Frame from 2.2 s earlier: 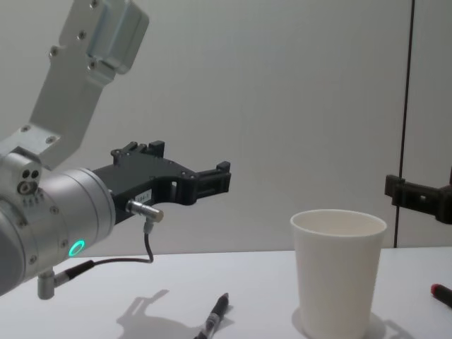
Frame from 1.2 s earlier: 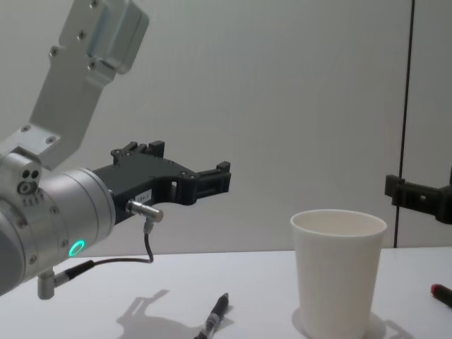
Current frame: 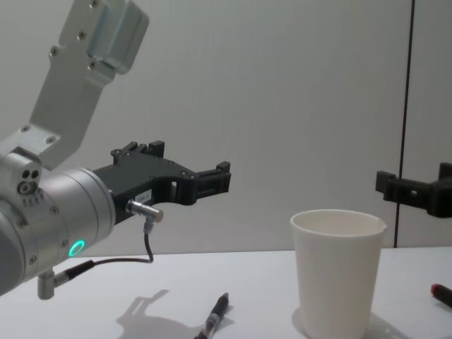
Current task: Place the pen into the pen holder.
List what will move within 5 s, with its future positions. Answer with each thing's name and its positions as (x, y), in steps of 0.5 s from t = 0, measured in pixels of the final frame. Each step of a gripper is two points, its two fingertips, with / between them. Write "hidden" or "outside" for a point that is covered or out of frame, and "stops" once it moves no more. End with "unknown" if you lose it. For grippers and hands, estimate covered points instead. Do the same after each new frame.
right gripper: (381, 181)/(444, 172) (389, 164)/(444, 157) (430, 167)/(451, 162) (434, 206)/(451, 198) (430, 245)/(451, 233) (418, 275)/(451, 263) (414, 291)/(451, 278) (413, 297)/(451, 284) (413, 302)/(451, 290) (414, 302)/(451, 290) (416, 302)/(448, 291)

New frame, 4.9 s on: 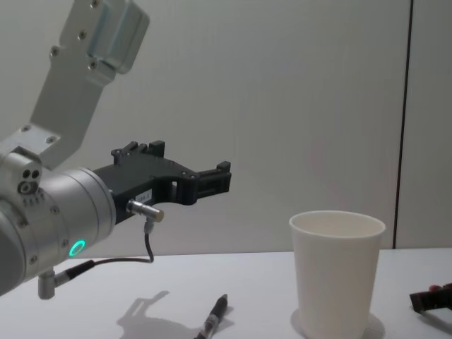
black marker with red ends: (442, 297) (440, 298) (439, 300) (438, 301) (437, 302) (437, 302) (436, 302) (435, 264) (434, 195) (435, 131) (415, 121)
right gripper: (415, 302)/(448, 291) (417, 301)/(445, 292) (419, 301)/(441, 293) (422, 300)/(438, 293) (426, 299)/(436, 294) (427, 298)/(436, 294) (427, 298)/(435, 293) (420, 256)/(428, 252) (412, 183)/(421, 178) (408, 111)/(417, 107) (376, 87)/(386, 82)

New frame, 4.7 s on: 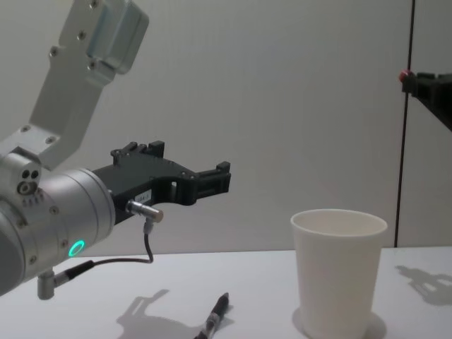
black marker with red ends: (436, 108) (401, 129) (360, 126) (345, 124) (328, 135) (319, 150) (324, 168) (330, 186) (335, 198) (338, 200) (341, 203)
white paper cup: (338, 273) (338, 273) (338, 273) (338, 273) (338, 273) (338, 273) (342, 273) (346, 273) (349, 272) (353, 271) (356, 270)
right gripper: (407, 84)/(417, 80) (356, 88)/(366, 83) (314, 83)/(323, 78) (300, 79)/(310, 74) (283, 90)/(293, 85) (273, 105)/(283, 100) (279, 122)/(289, 116) (285, 139)/(295, 133) (289, 151)/(300, 145) (291, 156)/(302, 149) (293, 159)/(305, 152)

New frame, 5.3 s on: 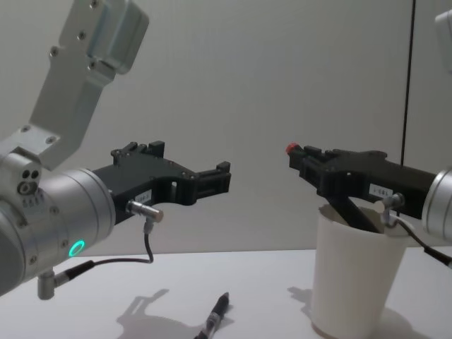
black marker with red ends: (342, 203) (342, 201) (342, 199) (344, 178) (333, 194) (330, 213) (335, 238) (338, 246) stops
right gripper: (294, 159)/(305, 152) (294, 157)/(306, 150) (295, 154)/(307, 148) (299, 130)/(310, 124) (290, 147)/(303, 139) (283, 155)/(301, 145) (275, 159)/(306, 145) (272, 149)/(323, 128) (314, 80)/(365, 69) (360, 36)/(406, 33) (378, 34)/(425, 30)

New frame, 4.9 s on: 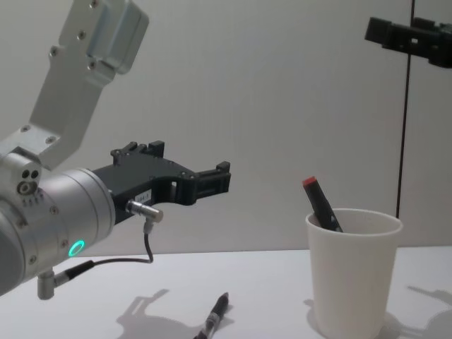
left gripper: (158, 148)/(225, 169) (161, 156)/(227, 177) (165, 201)/(233, 223) (162, 237)/(231, 262) (159, 273)/(229, 301) (156, 300)/(227, 330) (156, 311)/(225, 338) (157, 315)/(226, 338) (159, 319)/(227, 338) (161, 322)/(227, 338) (166, 323)/(226, 338)
right gripper: (373, 30)/(419, 27) (397, 50)/(448, 44) (408, 57)/(451, 54) (409, 58)/(451, 55) stops

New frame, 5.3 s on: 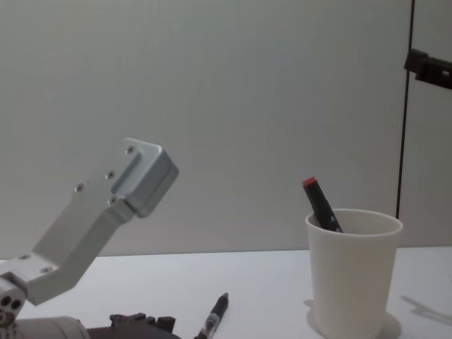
black ballpoint pen: (213, 319) (213, 319) (227, 321) (230, 322) (229, 322) (221, 321) (213, 320) stops
left gripper: (168, 323)/(226, 338) (181, 329)/(215, 338) (189, 331)/(207, 338) (191, 331)/(203, 337) (190, 330)/(204, 336) (178, 327)/(215, 337) (167, 323)/(227, 338) (165, 322)/(229, 338) stops

